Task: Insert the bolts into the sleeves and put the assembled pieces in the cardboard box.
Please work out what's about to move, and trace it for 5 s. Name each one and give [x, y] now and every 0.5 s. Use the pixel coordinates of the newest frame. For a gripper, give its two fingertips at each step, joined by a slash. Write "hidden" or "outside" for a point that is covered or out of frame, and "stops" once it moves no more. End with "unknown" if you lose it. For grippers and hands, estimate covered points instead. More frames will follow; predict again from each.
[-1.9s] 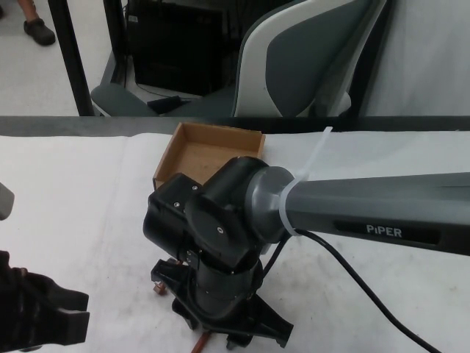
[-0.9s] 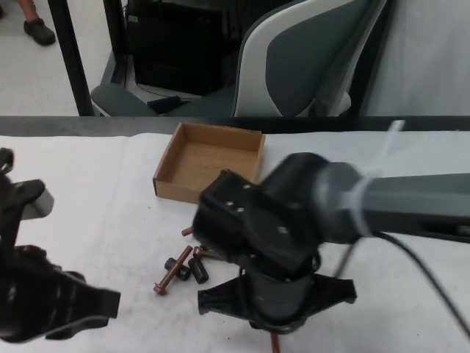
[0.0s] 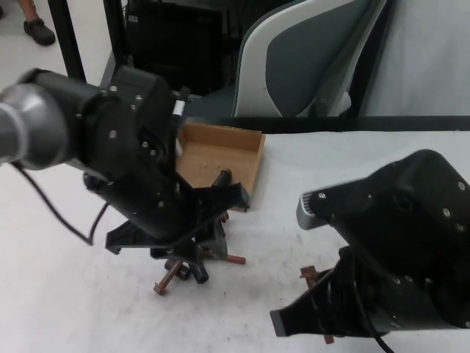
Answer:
rusty bolt: [319, 304] [324, 312] [327, 316] [328, 315] [318, 293] [309, 271] [294, 250] [258, 230] [226, 210] [210, 192] [207, 196]
black sleeve: [198, 270] [198, 270] [198, 270] [198, 271] [198, 262] [197, 254] [194, 250] [186, 270] [183, 284] [201, 276] [212, 259]
rusty bolt: [173, 271] [173, 271] [166, 270] [149, 268] [149, 268] [149, 268] [149, 268] [149, 268] [149, 268] [149, 268] hidden
black sleeve: [177, 268] [177, 268] [174, 269] [167, 269] [166, 269] [166, 269] [165, 269] [165, 269] [165, 269] [165, 269] hidden
left gripper: [197, 265]/[223, 257] [200, 274]/[224, 264] [195, 280]/[218, 269] [179, 279]/[203, 272] [182, 269]/[203, 264] [185, 260]/[204, 256] [188, 258]/[202, 253] [190, 287]/[190, 269] [195, 308]/[185, 280] [213, 300]/[203, 273] [224, 283]/[215, 257]
right gripper: [314, 299]/[322, 289] [316, 304]/[326, 293] [317, 307]/[328, 295] [318, 307]/[329, 295] [307, 289]/[317, 277] [295, 272]/[305, 259] [279, 255]/[289, 241] [242, 237]/[253, 219] [209, 217]/[220, 197] [192, 197]/[204, 177] [189, 201]/[201, 180]

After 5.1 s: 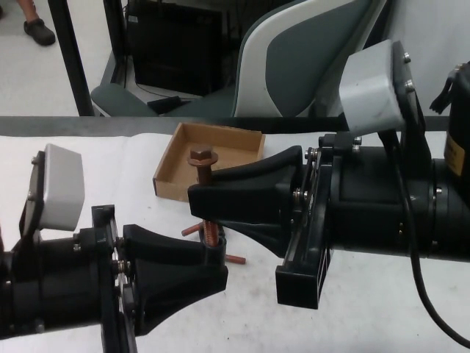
rusty bolt: [207, 196] [209, 199] [210, 196] [211, 194] [211, 194] [206, 183] [198, 166] [188, 146] [184, 128] [190, 141] [199, 161]
black sleeve: [214, 255] [214, 252] [215, 239] [216, 229] [215, 224] [206, 184] [196, 157] [187, 139] hidden hidden hidden
left gripper: [225, 278]/[217, 253] [226, 274]/[217, 249] [228, 260]/[218, 235] [230, 249]/[220, 225] [230, 243]/[220, 220] [222, 202]/[211, 184] [210, 172]/[200, 157] [195, 151]/[188, 137] [185, 131]/[190, 123] [187, 143]/[200, 139] [195, 165]/[207, 162]
right gripper: [189, 201]/[201, 180] [191, 204]/[203, 184] [192, 200]/[204, 180] [194, 198]/[205, 178] [203, 204]/[216, 183] [239, 220]/[265, 191] [276, 249]/[297, 223] [312, 286]/[317, 270] [311, 332]/[313, 323] [307, 352]/[311, 350] [310, 351]/[310, 346]

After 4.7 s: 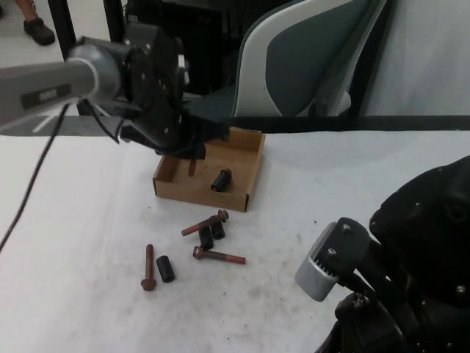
rusty bolt: [195, 153] [202, 167] [210, 175] [209, 175] [209, 175] [209, 175] [209, 175] hidden hidden hidden hidden
rusty bolt: [219, 256] [219, 256] [219, 256] [219, 256] [219, 256] [219, 256] [219, 256] [219, 256] [219, 257] [214, 263] [207, 269]
left gripper: [191, 156]/[203, 153] [198, 171]/[210, 168] [190, 179]/[215, 176] [187, 154]/[196, 149] [156, 201]/[160, 192] [134, 276]/[135, 266] [131, 301]/[130, 290] [130, 306]/[129, 295] stops
right gripper: [311, 352]/[315, 352] [309, 350]/[307, 341] [316, 336]/[311, 324] [283, 316]/[276, 304] [250, 260]/[242, 250] [228, 247]/[219, 236] [216, 249]/[210, 238] [221, 246]/[217, 237] [205, 245]/[200, 236] [199, 257]/[199, 245] [196, 271]/[203, 257]

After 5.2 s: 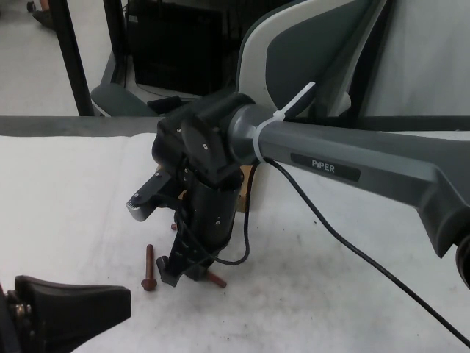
rusty bolt: [204, 272] [205, 268] [220, 235] [250, 233] [269, 228] [280, 214] [290, 208] [299, 220] [299, 226] [294, 187] [292, 174]
black sleeve: hidden hidden [192, 238] [192, 238] [192, 238] [192, 238] [192, 238] [195, 242] [202, 249] hidden [194, 256]
left gripper: [130, 306]/[129, 295] [119, 307]/[117, 297] [144, 295]/[142, 287] [176, 261]/[174, 253] [173, 247]/[189, 240] [171, 241]/[196, 235] [175, 242]/[199, 237] [185, 249]/[204, 243] [200, 256]/[211, 248] [218, 232]/[225, 221] [207, 267]/[200, 246]
right gripper: [195, 278]/[205, 263] [194, 271]/[203, 259] [207, 237]/[215, 225] [236, 232]/[244, 220] [253, 228]/[261, 214] [262, 214]/[269, 198] [273, 207]/[279, 190] [283, 218]/[290, 200] [283, 223]/[291, 205] [279, 182]/[287, 165] [280, 164]/[288, 153]

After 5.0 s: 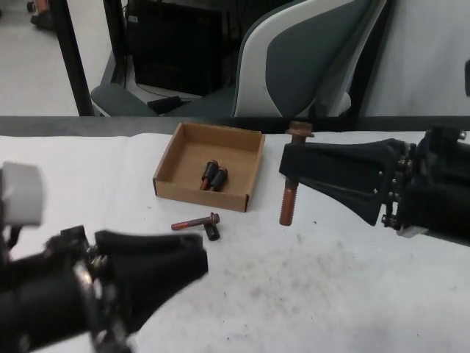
rusty bolt: [293, 173] [276, 192] [255, 199] [241, 206] [239, 210] [239, 210] [238, 210] [238, 210] [223, 204] [185, 188] [164, 169]
black sleeve: [193, 252] [203, 302] [221, 277] [234, 265] [237, 269] [239, 264] [239, 254] [239, 244] [223, 227] [184, 191] [161, 158]
left gripper: [206, 263]/[200, 243] [215, 319]/[206, 290] [234, 293]/[225, 266] [246, 279]/[237, 254] [248, 283]/[241, 257] [249, 277]/[243, 253] [250, 262]/[244, 241] [251, 248]/[245, 230] [235, 232]/[229, 215] [195, 197]/[190, 182] [172, 164]/[168, 151]
right gripper: [281, 163]/[289, 152] [264, 181]/[275, 167] [242, 187]/[250, 174] [227, 193]/[234, 180] [224, 197]/[232, 184] [224, 197]/[231, 184] [223, 197]/[230, 184] [222, 197]/[230, 184] [237, 205]/[243, 192] [273, 226]/[275, 214] [294, 246]/[293, 234]

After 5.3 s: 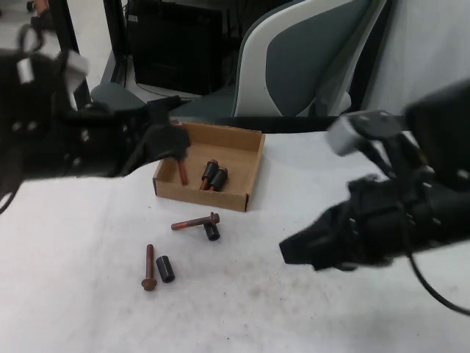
rusty bolt: [179, 152] [185, 144] [184, 149] [184, 165] [186, 172] hidden hidden hidden hidden hidden hidden
black sleeve: [177, 143] [183, 135] hidden hidden hidden hidden hidden hidden hidden hidden hidden
left gripper: [185, 149]/[183, 135] [187, 146]/[195, 136] [182, 152]/[193, 146] [176, 173]/[191, 168] [168, 177]/[196, 170] [155, 164]/[187, 155] [161, 104]/[191, 94] [148, 48]/[167, 35] [141, 159]/[143, 151] [125, 186]/[127, 176] [105, 195]/[108, 186]
right gripper: [284, 257]/[281, 246] [248, 243]/[236, 208] [202, 241]/[183, 196] [181, 279]/[164, 234] [165, 267]/[160, 249] [159, 269]/[156, 256] [162, 273]/[158, 262] [164, 276]/[159, 265] [159, 295]/[152, 275] [170, 287]/[164, 273] [179, 279]/[172, 266]

